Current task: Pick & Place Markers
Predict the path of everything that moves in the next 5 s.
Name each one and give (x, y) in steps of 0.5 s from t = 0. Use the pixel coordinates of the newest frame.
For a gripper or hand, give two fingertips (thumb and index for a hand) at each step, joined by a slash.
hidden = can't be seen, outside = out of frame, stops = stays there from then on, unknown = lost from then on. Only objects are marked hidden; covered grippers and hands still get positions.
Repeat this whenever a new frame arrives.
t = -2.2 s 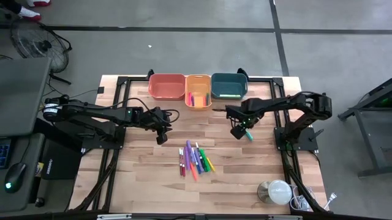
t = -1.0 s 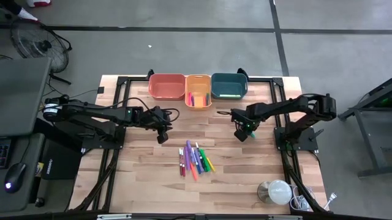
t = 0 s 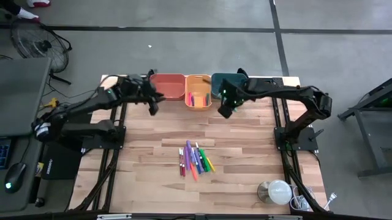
teal marker: (232, 105) (228, 82) (228, 80) hidden hidden hidden (232, 86) stops
hand on the right: outside outside outside (247, 208)/(255, 203) (249, 200)/(255, 196) outside outside outside outside outside outside
robot's left gripper: (164, 94)/(165, 97) (157, 85)/(158, 88) (154, 83)/(155, 85) (154, 79)/(155, 80) (151, 72)/(153, 73) (153, 74)/(155, 75) (156, 89)/(156, 90) (151, 97)/(151, 98) (144, 97)/(144, 99) stops
robot's right gripper: (227, 105)/(228, 103) (227, 87)/(229, 86) (226, 83)/(227, 82) (225, 79)/(225, 77) (229, 81)/(229, 79) (233, 84)/(233, 79) (221, 91)/(225, 86) (217, 125)/(220, 120) (219, 149)/(223, 143) (215, 162)/(219, 156) (212, 165)/(216, 160)

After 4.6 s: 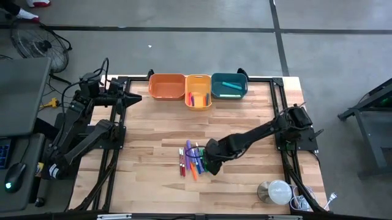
robot's right gripper: (214, 163)/(218, 157) (211, 165)/(215, 160) (210, 165)/(214, 160) (209, 165)/(213, 160) (209, 164)/(213, 159) (212, 166)/(216, 161) (217, 166)/(219, 160) (211, 161)/(215, 155) (216, 163)/(222, 159) (218, 163)/(225, 160) (218, 165)/(225, 163)

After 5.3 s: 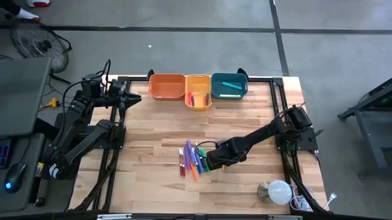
yellow marker: (222, 162) hidden hidden hidden hidden hidden hidden hidden hidden (197, 99) (197, 99)
robot's right gripper: (221, 165)/(227, 163) (225, 160)/(226, 160) (224, 157)/(225, 157) (219, 149)/(219, 148) (203, 119)/(204, 118) (199, 99)/(200, 99) (196, 97)/(197, 97) (196, 98)/(198, 97) (194, 99)/(198, 99) (194, 97)/(200, 96) (198, 114)/(203, 111)

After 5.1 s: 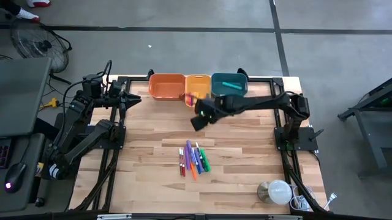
thick green marker: (205, 159) (209, 158) (218, 155) (226, 153) (233, 151) (237, 150) (239, 150) (238, 148) (237, 145) (234, 128) (235, 92)
white marker with green cap: (203, 159) (207, 158) (213, 155) (219, 152) (225, 147) (229, 144) stops
white marker with black cap: (200, 155) (202, 155) (207, 153) (213, 150) (218, 146) (224, 144) (225, 142) stops
robot's right gripper: (200, 121)/(205, 118) (203, 146)/(208, 143) (215, 152)/(221, 148) (222, 153)/(227, 149) (231, 152)/(236, 149) (236, 152)/(240, 149) (236, 151)/(239, 150) (236, 151)/(238, 150) (237, 149)/(238, 148) (228, 130)/(230, 128) (227, 96)/(228, 94)

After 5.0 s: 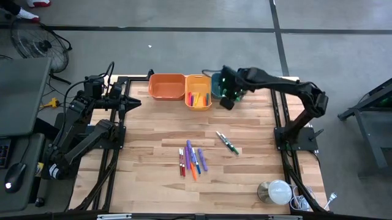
robot's right gripper: (227, 96)/(228, 94) (225, 87)/(225, 85) (227, 90)/(227, 87) (228, 92)/(230, 88) (223, 99)/(226, 95) (224, 124)/(226, 120) (225, 139)/(228, 134) stops

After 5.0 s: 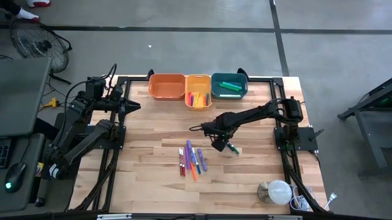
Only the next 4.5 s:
white marker with green cap: (230, 144) (236, 144) (236, 144) (236, 144) (235, 145) (235, 145) (224, 135) (204, 114) (195, 100) (192, 97)
white marker with black cap: (225, 141) (227, 151) stops
robot's left gripper: (140, 105)/(141, 107) (140, 105)/(141, 107) (140, 106)/(141, 108) (140, 106)/(141, 108) (140, 106)/(141, 109) (140, 106)/(141, 109) (140, 106)/(141, 108) (142, 99)/(142, 102) (142, 88)/(142, 90) (156, 88)/(155, 91)
robot's right gripper: (225, 139)/(228, 135) (227, 143)/(230, 139) (229, 144)/(232, 140) (233, 148)/(236, 143) (234, 149)/(236, 147) (234, 149)/(234, 148) (226, 138)/(227, 137) (203, 117)/(204, 117) (192, 99)/(192, 98) (191, 97)/(191, 96)

